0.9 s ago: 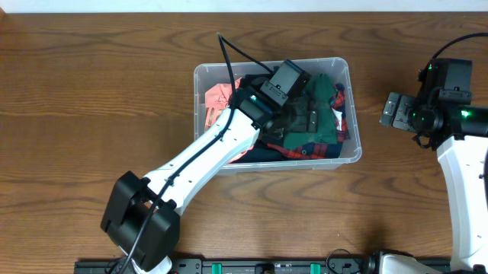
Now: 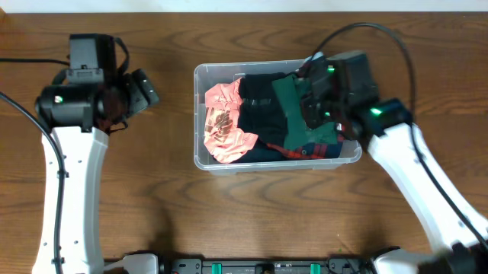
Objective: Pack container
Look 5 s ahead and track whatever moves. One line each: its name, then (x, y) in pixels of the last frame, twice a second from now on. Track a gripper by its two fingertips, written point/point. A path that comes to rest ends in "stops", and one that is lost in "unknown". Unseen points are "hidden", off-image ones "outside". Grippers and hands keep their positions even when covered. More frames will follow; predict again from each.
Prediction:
robot's left gripper: (106, 108)/(145, 88) (103, 112)/(142, 93) (97, 98)/(141, 88) (96, 112)/(142, 103) (103, 178)/(149, 169) (107, 195)/(152, 185) (108, 195)/(153, 186) (108, 195)/(153, 186) (108, 195)/(153, 186) (108, 195)/(153, 186) (116, 184)/(159, 177)
robot's right gripper: (303, 101)/(303, 101) (301, 107)/(304, 106) (337, 79)/(382, 71) (375, 91)/(426, 95) (375, 152)/(423, 157) (371, 177)/(418, 182) (365, 165)/(411, 168) (355, 150)/(399, 149) (353, 152)/(396, 152) stops

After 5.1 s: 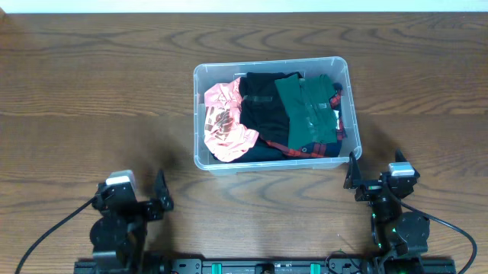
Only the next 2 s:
robot's left gripper: (118, 172)/(160, 165) (122, 156)/(162, 151) stops

